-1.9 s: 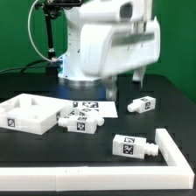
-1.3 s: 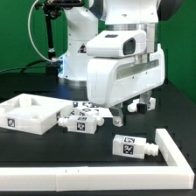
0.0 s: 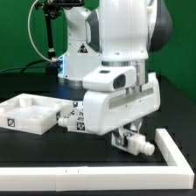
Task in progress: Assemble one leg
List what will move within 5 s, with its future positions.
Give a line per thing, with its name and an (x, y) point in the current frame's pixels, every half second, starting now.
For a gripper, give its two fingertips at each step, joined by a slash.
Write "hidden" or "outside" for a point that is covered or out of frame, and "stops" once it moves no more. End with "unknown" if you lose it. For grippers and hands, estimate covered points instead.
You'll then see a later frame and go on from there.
white table leg with tags: (132, 143) (152, 112) (152, 115) (152, 118) (152, 120) (150, 120) stops
gripper: (124, 140)/(132, 136) (145, 112)/(154, 110) (148, 116)/(157, 113) (147, 118)/(156, 116) (139, 120)/(159, 114) (107, 101)/(128, 95) (104, 102)/(124, 95) (84, 109)/(101, 100) (63, 117)/(78, 107) (63, 121)/(77, 111) (63, 130)/(77, 118)

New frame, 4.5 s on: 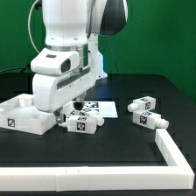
white table leg with tags: (78, 124) (78, 124) (79, 126) (64, 123) (49, 122) (38, 133) (34, 141) stops
gripper: (63, 121)/(77, 111) (63, 130)/(77, 118) (67, 126)/(74, 121) (47, 123)/(55, 118) (33, 120)/(42, 116) (21, 129)/(31, 124) (20, 138)/(31, 132) (13, 124)/(33, 113) (5, 118)/(23, 107) (7, 125)/(23, 115) (6, 124)/(14, 119)

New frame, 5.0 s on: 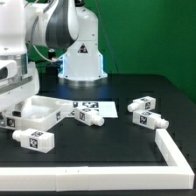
white square tabletop: (31, 113) (37, 104) (54, 110) (78, 125) (103, 139) (108, 142) (118, 144) (129, 146) (126, 143) (124, 146) (125, 149)
gripper: (6, 124)/(14, 119) (9, 116)/(11, 115) (25, 99)/(27, 99) (62, 144)/(65, 143) (62, 144)/(65, 144) (62, 144)/(65, 144) (68, 143)/(71, 143) (79, 144)/(82, 144) (78, 141)/(81, 141) (81, 146)/(83, 146) (81, 151)/(83, 151)

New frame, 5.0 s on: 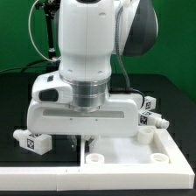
white table leg with tags: (33, 141) (33, 141) (33, 141) (33, 141) (33, 141) (33, 141) (33, 141) (33, 141) (42, 127) (58, 105) (81, 98)
gripper: (81, 151)/(83, 151) (63, 144)/(93, 143) (52, 137)/(83, 129) (35, 139)/(62, 125) (38, 140)/(63, 127) (33, 136)/(58, 123) (30, 143)/(55, 129) (24, 148)/(46, 134) (30, 143)/(41, 137) (57, 105)/(69, 101) (79, 99)/(91, 96)

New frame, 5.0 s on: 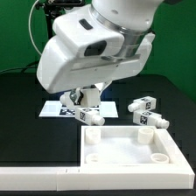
white table leg with tags: (81, 98) (108, 95) (116, 97) (136, 101) (152, 106) (149, 113) (146, 120) (158, 129) (164, 134) (164, 139) (164, 139)
gripper: (79, 99)/(91, 96) (98, 95)/(112, 92) (110, 92)/(126, 90) (139, 101)/(154, 98) (145, 99)/(161, 98) (126, 104)/(142, 104) (139, 112)/(155, 111) (155, 122)/(171, 120) (156, 126)/(172, 124) (156, 133)/(171, 131) (156, 133)/(171, 131)

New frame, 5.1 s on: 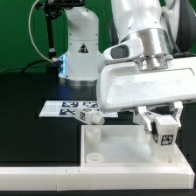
gripper: (155, 133)/(171, 130) (148, 134)/(178, 130) (151, 132)/(187, 125) (146, 131)/(182, 123) (140, 124)/(178, 118) (136, 131)/(175, 129) (142, 136)/(180, 135) (153, 136)/(169, 135) (153, 135)/(170, 137) (157, 134)/(168, 138) (143, 134)/(176, 138)

